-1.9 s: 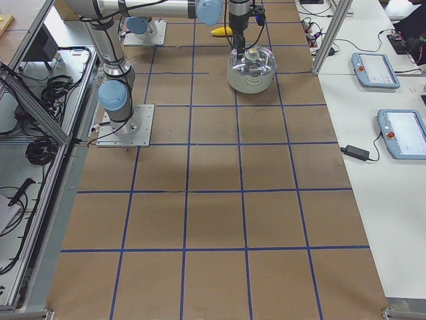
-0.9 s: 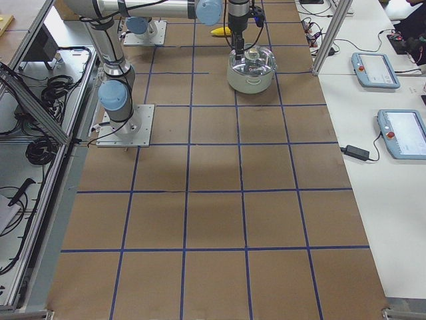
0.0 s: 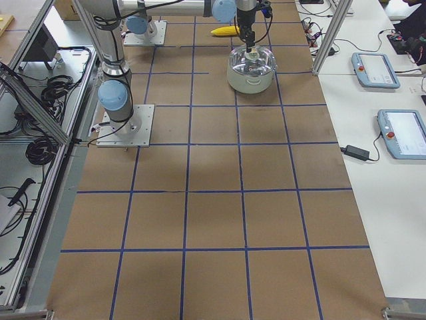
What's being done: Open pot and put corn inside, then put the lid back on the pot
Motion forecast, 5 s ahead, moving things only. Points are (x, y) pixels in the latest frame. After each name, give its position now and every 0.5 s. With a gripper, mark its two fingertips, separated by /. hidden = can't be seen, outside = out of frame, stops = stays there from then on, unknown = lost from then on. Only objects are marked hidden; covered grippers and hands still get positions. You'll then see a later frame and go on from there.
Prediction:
glass pot lid: (252, 61) (252, 61) (252, 61) (252, 61) (252, 61) (252, 61) (252, 61) (252, 61) (254, 60) (260, 63) (266, 66)
robot's left gripper: outside outside outside outside outside outside outside outside outside outside (233, 10)/(235, 18)
robot's right gripper: (243, 41)/(248, 53) (256, 39)/(262, 50) (256, 42)/(262, 53) (253, 45)/(259, 55) (252, 46)/(258, 56) (252, 47)/(258, 57) (253, 50)/(257, 57) (253, 51)/(257, 57) (256, 47)/(259, 53) (260, 41)/(264, 47) (269, 47)/(272, 54)

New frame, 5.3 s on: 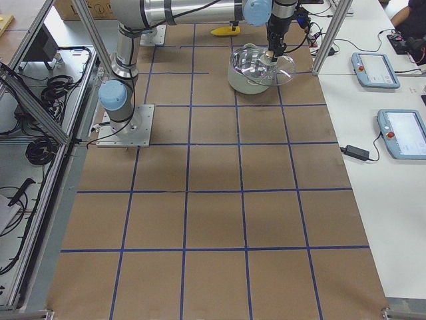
glass pot lid: (270, 68) (269, 73) (268, 77) (268, 77) (268, 77) (268, 77) (267, 77) (266, 77) (266, 74) (265, 70) (264, 66)
yellow corn cob: (226, 31) (226, 31) (226, 31) hidden hidden hidden hidden (249, 57) (250, 61) (252, 67) (253, 69)
robot's left gripper: (232, 22)/(234, 30) (233, 29)/(235, 36) (234, 30)/(235, 35) (239, 25)/(239, 28) (254, 22)/(256, 24) (265, 34)/(267, 37) (261, 48)/(264, 50) (259, 56)/(261, 58) (258, 53)/(265, 59) (260, 39)/(269, 46) (256, 1)/(262, 8)
robot's right gripper: (270, 54)/(274, 61) (270, 61)/(273, 69) (270, 63)/(272, 71) (270, 63)/(272, 71) (269, 63)/(272, 71) (269, 63)/(272, 71) (268, 64)/(271, 71) (268, 64)/(271, 71) (268, 63)/(271, 71) (268, 60)/(270, 68) (266, 49)/(268, 56)

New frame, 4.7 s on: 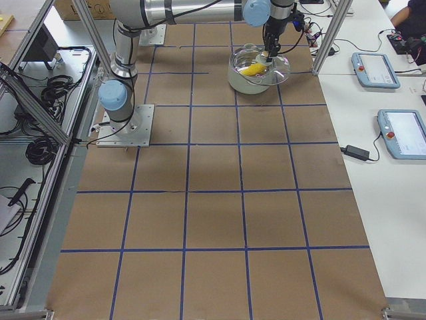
glass pot lid: (265, 68) (263, 64) (260, 60) (255, 58) stops
robot's left gripper: (260, 23)/(268, 29) outside outside outside outside outside outside stops
robot's right gripper: (266, 54)/(269, 62) (267, 45)/(270, 52) (263, 47)/(265, 53) (257, 46)/(260, 52) (255, 46)/(258, 52) (255, 47)/(257, 53) (255, 48)/(257, 55) (255, 49)/(257, 55) (254, 47)/(257, 57) stops

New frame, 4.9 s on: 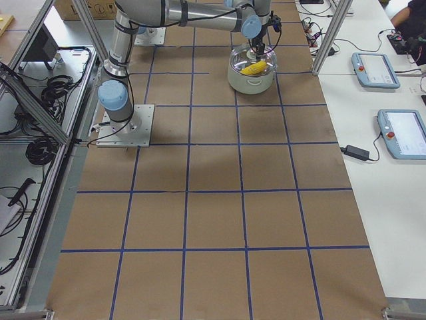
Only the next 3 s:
robot's right gripper: (254, 49)/(258, 59) (254, 50)/(258, 60) (254, 49)/(257, 59) (259, 40)/(263, 52) (265, 44)/(269, 56) (259, 44)/(264, 57) (248, 46)/(252, 59)

